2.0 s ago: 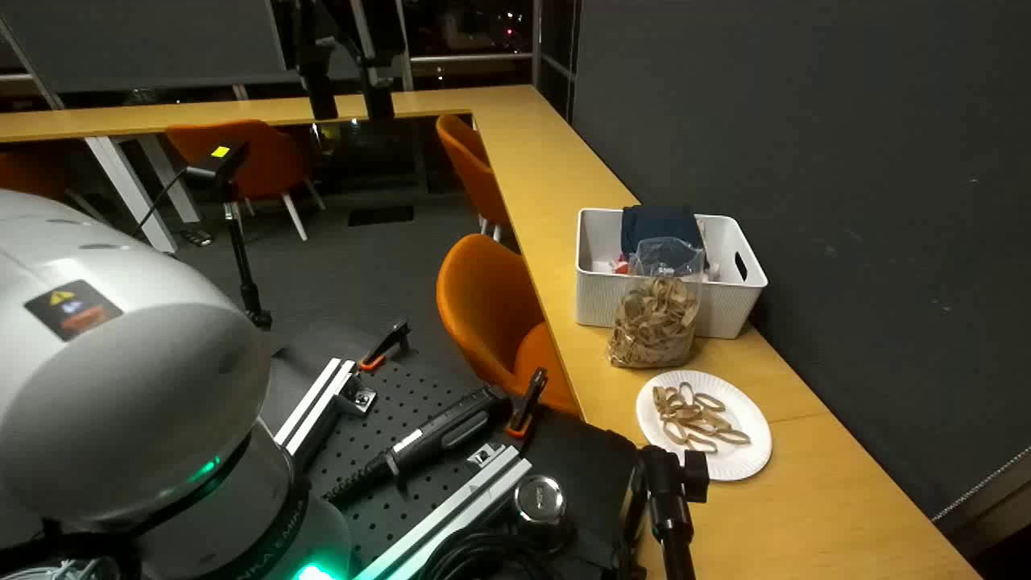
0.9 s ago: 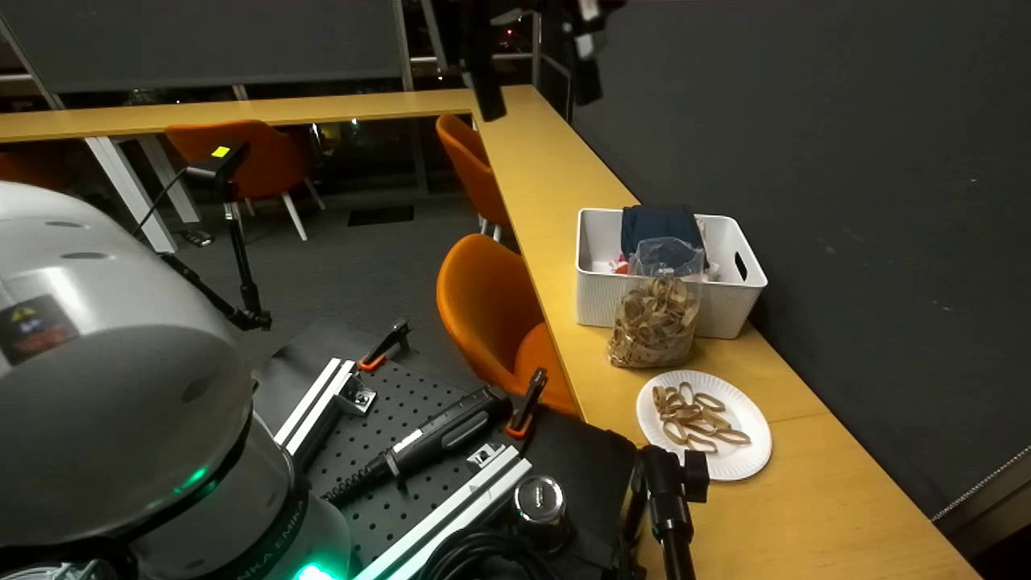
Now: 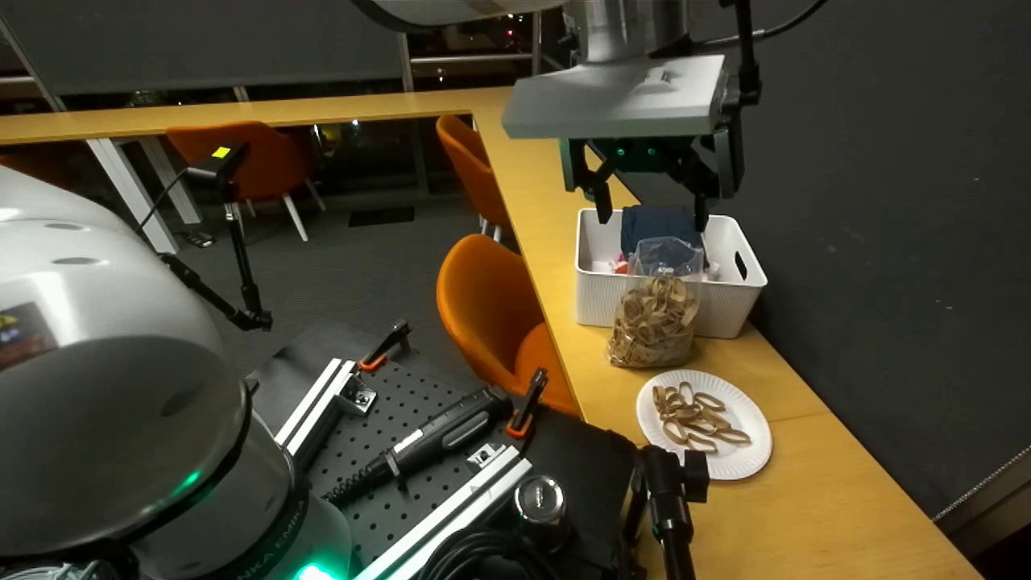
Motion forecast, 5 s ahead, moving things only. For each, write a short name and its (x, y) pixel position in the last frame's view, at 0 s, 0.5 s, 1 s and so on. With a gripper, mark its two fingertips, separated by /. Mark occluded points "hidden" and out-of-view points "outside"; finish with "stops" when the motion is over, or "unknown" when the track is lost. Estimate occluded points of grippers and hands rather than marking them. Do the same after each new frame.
gripper: (702, 224)/(613, 218) (709, 217)/(621, 213) (787, 194)/(699, 193) (803, 259)/(723, 250) (772, 291)/(701, 280) (758, 336)/(694, 318) (757, 373)/(697, 353) (732, 402)/(678, 381) (724, 410)/(674, 388) (721, 416)/(673, 394) (713, 421)/(669, 400)

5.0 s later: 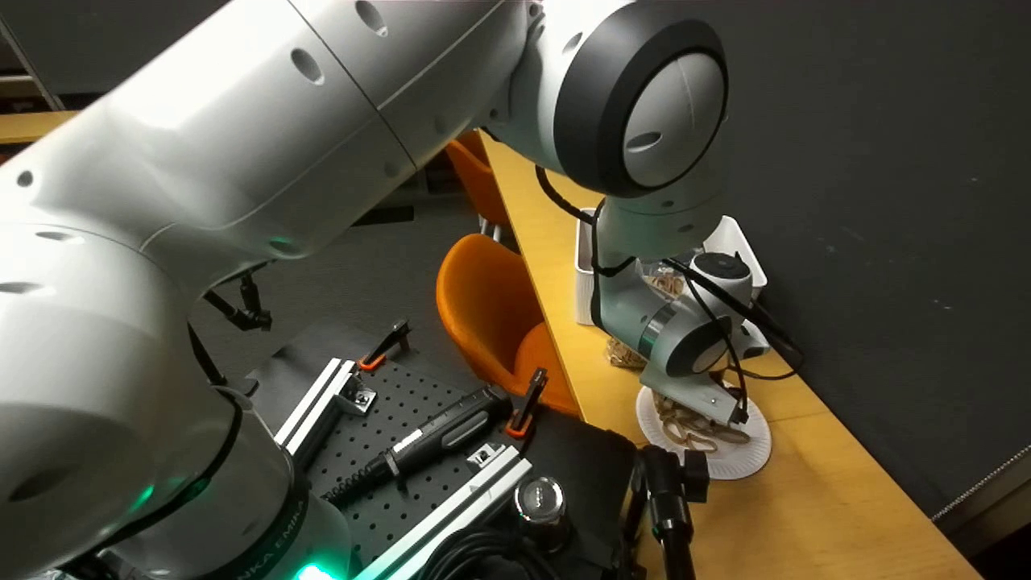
bunch of tan rubber bands: (694, 414) (686, 410) (689, 401) (733, 353) (747, 250) (688, 205) (660, 238) (660, 260) (663, 274) (661, 286) (660, 292)
gripper: (713, 421)/(669, 400) (701, 415)/(683, 407) (704, 401)/(701, 399) (746, 352)/(742, 351) (764, 235)/(760, 235) (697, 197)/(693, 197) (662, 230)/(658, 230) (669, 249)/(666, 248) (689, 256)/(667, 253) (727, 222)/(675, 219) (778, 224)/(715, 220)

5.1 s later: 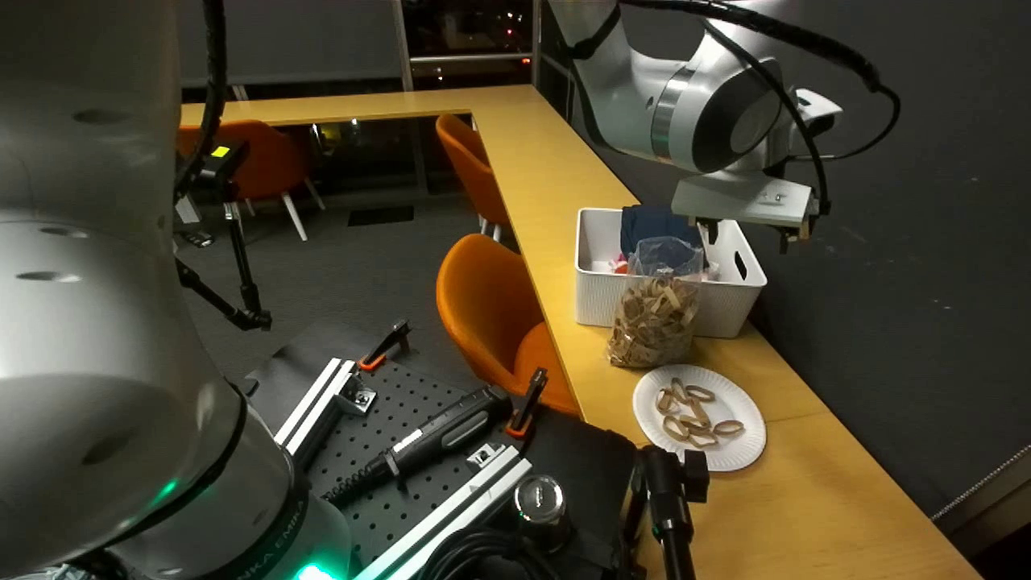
bunch of tan rubber bands: (678, 401) (678, 401) (678, 401) (678, 401) (678, 401) (678, 401) (680, 402) (682, 403) (688, 401) (688, 384) (708, 319)
gripper: (782, 245)/(717, 238) (763, 316)/(697, 300) (757, 344)/(691, 327) (739, 379)/(679, 362) (736, 385)/(680, 371) (715, 396)/(665, 383) (709, 400)/(660, 389) (703, 403)/(667, 395) (692, 400)/(683, 398) (689, 379)/(685, 379) (718, 341)/(714, 340)

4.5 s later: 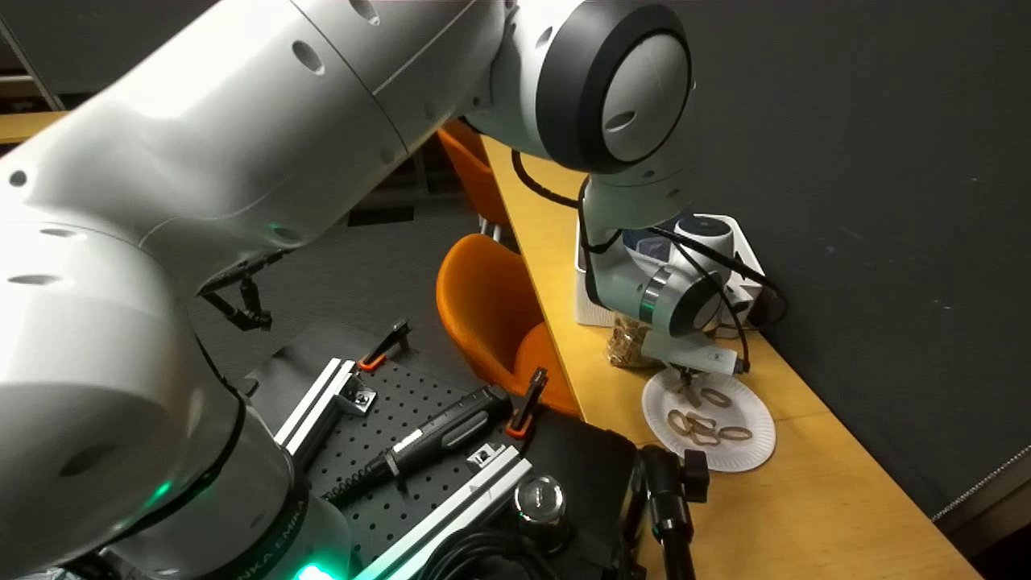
bunch of tan rubber bands: (686, 388) (707, 323) (727, 258) (682, 231) (647, 225) (664, 262) (665, 280) (662, 288) (662, 288) (662, 288) hidden
gripper: (688, 381)/(685, 380) (715, 346)/(711, 345) (740, 254)/(736, 254) (677, 205)/(673, 204) (652, 211)/(648, 211) (669, 246)/(665, 246) (679, 247)/(665, 245) (712, 238)/(667, 232) (781, 268)/(714, 258) (785, 359)/(713, 340) (737, 390)/(678, 370)

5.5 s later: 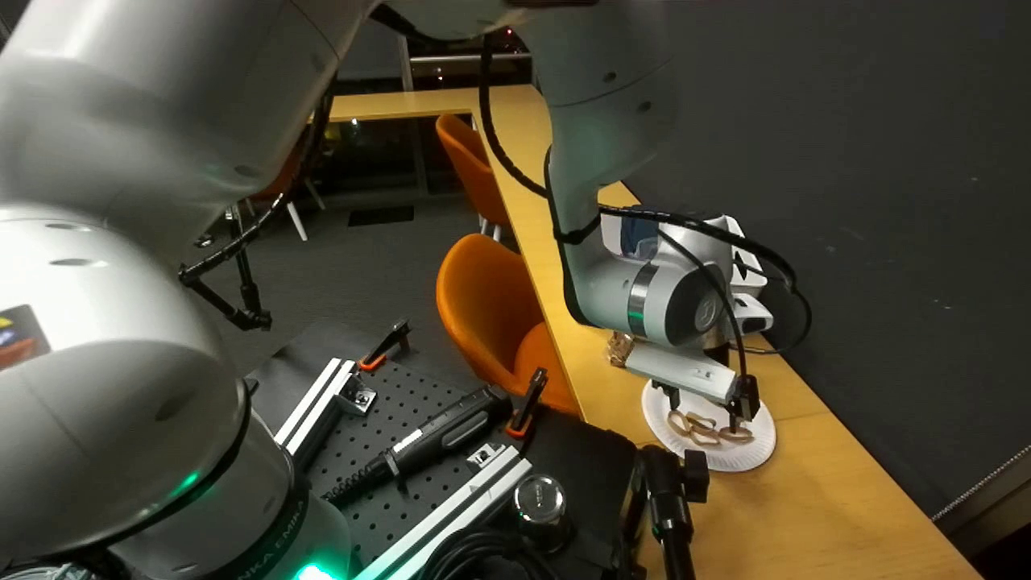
tan rubber band: (701, 422) (701, 422) (701, 422) (701, 422) (701, 422) (701, 422) (703, 425) (706, 427) (706, 418) (704, 391) (700, 382)
gripper: (733, 426)/(678, 407) (726, 419)/(674, 403) (726, 419)/(674, 403) (730, 432)/(678, 414) (735, 431)/(684, 413) (735, 432)/(684, 414) (733, 434)/(682, 416) (719, 434)/(692, 424) (705, 423)/(704, 422) (713, 386)/(712, 385) (705, 383)/(697, 380)

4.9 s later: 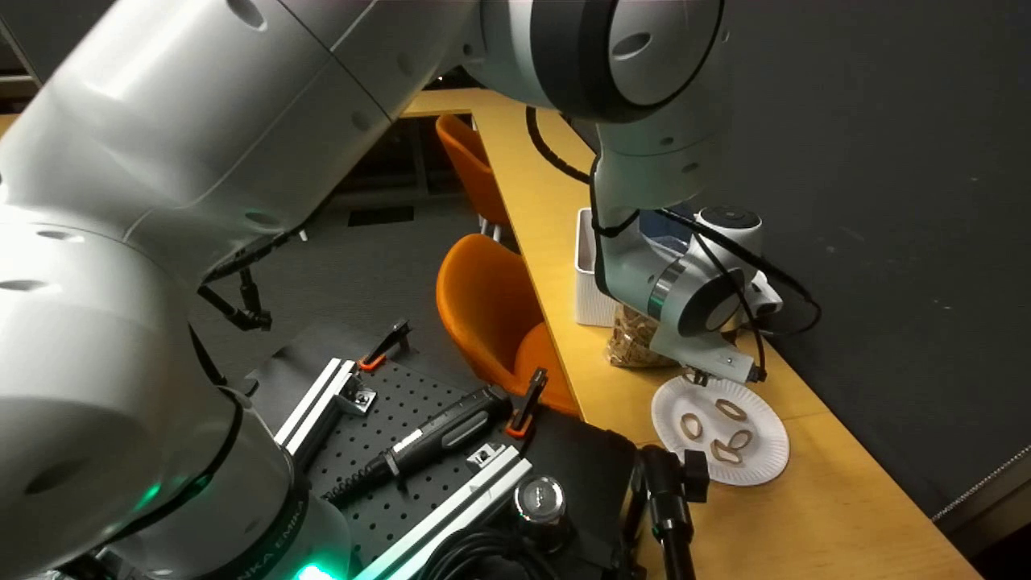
tan rubber band: (698, 379) (712, 400) (712, 400) hidden hidden hidden hidden (730, 406) (730, 406) (730, 406) hidden
tan rubber band: (691, 425) (691, 425) (691, 425) (691, 425) (691, 425) (697, 427) (708, 426) (707, 418) (730, 422) (726, 436) (720, 438)
gripper: (705, 382)/(700, 381) (729, 407)/(695, 393) (750, 446)/(694, 422) (750, 438)/(696, 416) (745, 444)/(693, 422) (735, 445)/(701, 431) (723, 432)/(718, 430) (712, 415)/(711, 415) (739, 423)/(738, 423) (745, 447)/(730, 441) (743, 456)/(720, 446)

